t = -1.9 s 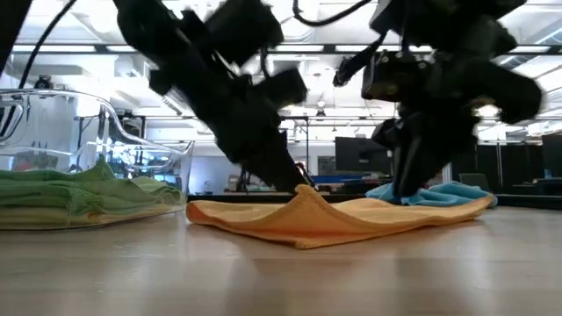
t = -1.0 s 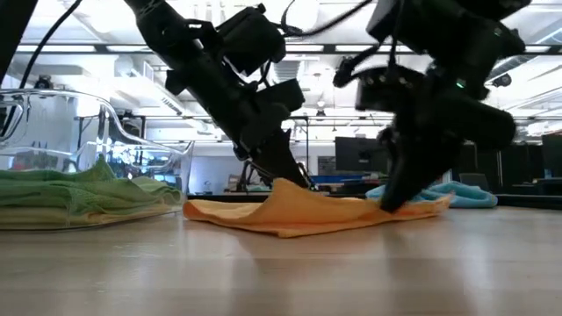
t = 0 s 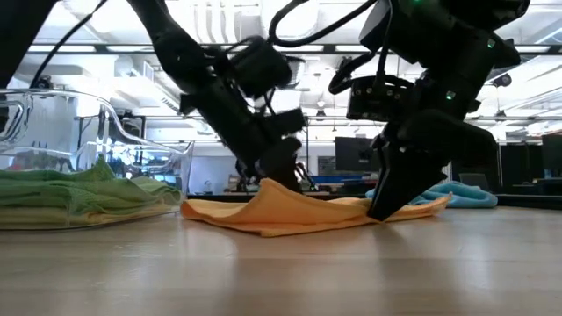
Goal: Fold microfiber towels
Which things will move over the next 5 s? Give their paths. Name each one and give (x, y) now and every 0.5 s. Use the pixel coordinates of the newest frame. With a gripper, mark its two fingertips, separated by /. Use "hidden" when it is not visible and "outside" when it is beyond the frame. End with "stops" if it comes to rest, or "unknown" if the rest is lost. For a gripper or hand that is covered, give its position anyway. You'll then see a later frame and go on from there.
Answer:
orange microfiber towel: (309, 212) (309, 213) (313, 214) (313, 214) (315, 214) (334, 217) (334, 217) (334, 217) (334, 217) (334, 216) (340, 219)
robot's left gripper: (301, 203)/(306, 204) (295, 199)/(299, 200) (311, 193)/(313, 192) (297, 207)/(294, 206) (296, 208)/(293, 207) (293, 207)/(287, 207) (298, 196)/(286, 197) (296, 205)/(284, 207) (302, 215)/(292, 217) (298, 218)/(295, 219) (297, 159)/(297, 159)
robot's right gripper: (379, 228)/(377, 226) (383, 230)/(381, 228) (383, 188)/(381, 186) (377, 214)/(375, 210) (377, 208)/(377, 208) (427, 223)/(427, 223) (420, 221)/(420, 220) (419, 220)/(419, 220) (419, 220)/(419, 220) (419, 220)/(419, 220) (436, 183)/(436, 183)

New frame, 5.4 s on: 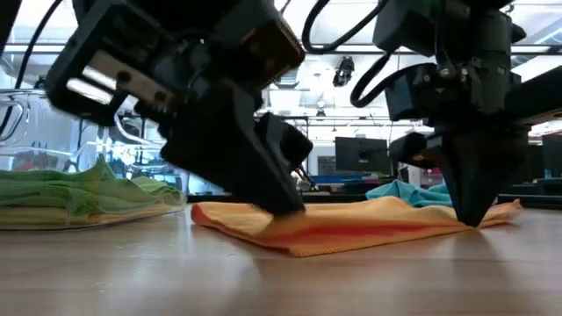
orange microfiber towel: (350, 224) (350, 224) (362, 224) (371, 220) (371, 220) (388, 222) (406, 223) (420, 224) stops
robot's left gripper: (293, 211)/(293, 211) (312, 152)/(291, 138) (305, 203)/(298, 204) (335, 158)/(337, 151) (328, 182)/(329, 190) (299, 221)/(291, 220) (323, 164)/(308, 167) (363, 178)/(361, 183) (382, 223)/(385, 254) (394, 202)/(399, 228) (406, 239)/(408, 264)
robot's right gripper: (475, 235)/(474, 235) (483, 188)/(461, 188) (495, 220)/(476, 212) (433, 180)/(424, 171) (403, 193)/(391, 191) (489, 230)/(467, 224) (522, 182)/(492, 179) outside/(540, 184) outside/(558, 199) outside/(560, 232) outside

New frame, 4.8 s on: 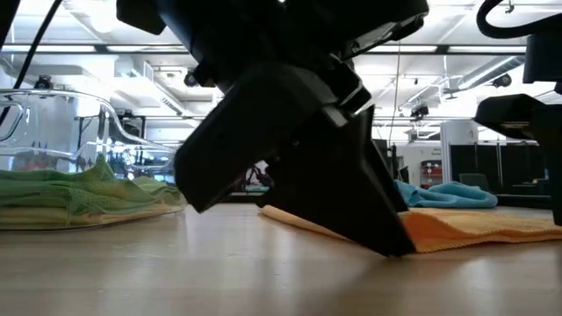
orange microfiber towel: (420, 224) (420, 225) (421, 180) (417, 178) (399, 200) (382, 205) (376, 207) (376, 208) (395, 212) (408, 213) (399, 214)
robot's left gripper: (401, 226)/(402, 262) (406, 255)/(406, 256) (406, 106)/(406, 105) (330, 92)/(330, 92) (302, 149)/(302, 149) (289, 179)/(289, 179) (290, 180)/(290, 180) (294, 141)/(293, 143) (302, 199)/(303, 205) (314, 157)/(315, 157) (317, 218)/(320, 222)
robot's right gripper: outside outside outside (512, 129)/(512, 129) (418, 162)/(418, 162) (399, 185)/(399, 185) (394, 195)/(394, 195) (408, 171)/(398, 168) (438, 216)/(422, 210) (456, 175)/(437, 172) (489, 215)/(467, 207)

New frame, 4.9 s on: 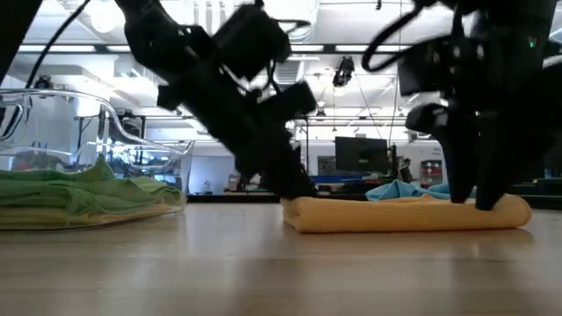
orange microfiber towel: (407, 213) (378, 216) (378, 216) (379, 216) (383, 216) (353, 215) (278, 199) (171, 163) (128, 131) (70, 119) (31, 151)
clear plastic bin: (90, 161) (90, 161) (90, 161) (90, 161) (90, 161) (90, 161) (87, 161) (80, 161) (65, 162) (53, 162) (53, 162)
green microfiber towel: (83, 190) (83, 190) (83, 190) (83, 190) (83, 190) (83, 190) (81, 190) (73, 190) (58, 190) (46, 191) (46, 192)
yellow microfiber towel: (83, 215) (83, 215) (83, 215) (83, 215) (83, 215) (83, 215) (81, 215) (73, 216) (59, 215) (48, 214) (47, 214)
robot's left gripper: (321, 205)/(324, 209) (331, 149)/(337, 142) (318, 177)/(334, 165) (320, 200)/(350, 192) (332, 237)/(365, 231) (347, 241)/(348, 241) (251, 175)/(251, 175) (164, 138)/(164, 138) (134, 108)/(134, 108) (46, 116)/(46, 116) (3, 165)/(3, 165)
robot's right gripper: (480, 209)/(458, 204) (455, 182)/(440, 176) (442, 172)/(428, 168) (465, 148)/(452, 145) (467, 133)/(454, 131) (457, 131)/(445, 128) (458, 132)/(445, 128) (458, 132)/(445, 128) (457, 132)/(444, 128) (459, 136)/(447, 132) (461, 142)/(449, 138)

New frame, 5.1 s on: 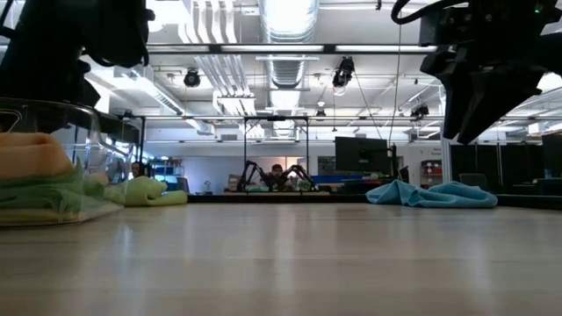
orange microfiber towel: (26, 158) (25, 160) (24, 160) (24, 161) (24, 162) (23, 163) (51, 169) stops
clear plastic bin: (53, 162) (53, 162) (53, 162) (53, 162) (53, 162) (51, 162) (61, 163) stops
green microfiber towel: (46, 192) (46, 192) (46, 192) (46, 192) (46, 192) (44, 192) (55, 197) (61, 197) stops
yellow microfiber towel: (47, 214) (47, 214) (47, 214) (47, 214) (47, 214) (46, 215) (56, 216) (61, 215) stops
robot's left gripper: outside outside/(5, 151) (52, 132)/(76, 136) (6, 174)/(18, 181) (58, 127)/(59, 127) outside (39, 190)/(29, 191) (58, 146)/(50, 141) outside (46, 157)/(48, 157) (34, 189)/(27, 195)
robot's right gripper: (461, 143)/(449, 139) (401, 111)/(391, 109) (348, 112)/(343, 110) (335, 128)/(329, 124) (334, 121)/(330, 119) (337, 126)/(334, 123) stops

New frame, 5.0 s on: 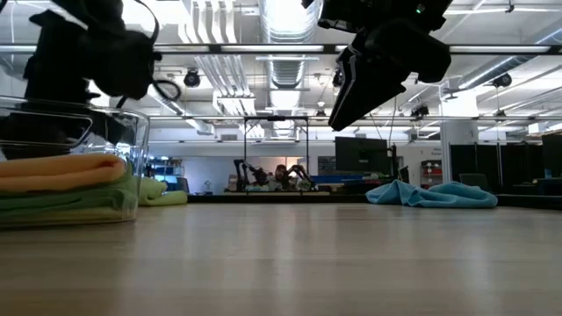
orange microfiber towel: (51, 173) (51, 173) (51, 173) (54, 171) (57, 169) (60, 168) (68, 168) (58, 171) (52, 173) (58, 175) (64, 176)
robot's left gripper: (34, 189)/(27, 195) (106, 162)/(98, 160) (132, 154)/(112, 157) (128, 190)/(107, 194) (134, 166)/(134, 166) (125, 178)/(123, 179) (150, 160)/(139, 163) (166, 133)/(143, 134) (152, 156)/(135, 157) (122, 146)/(105, 146) (143, 173)/(127, 175)
robot's right gripper: (335, 128)/(332, 125) (339, 133)/(335, 129) (345, 140)/(342, 136) (344, 140)/(342, 137) (344, 141)/(341, 137) (344, 141)/(341, 137) (344, 141)/(341, 138) (344, 142)/(342, 139) (345, 145)/(343, 142) stops

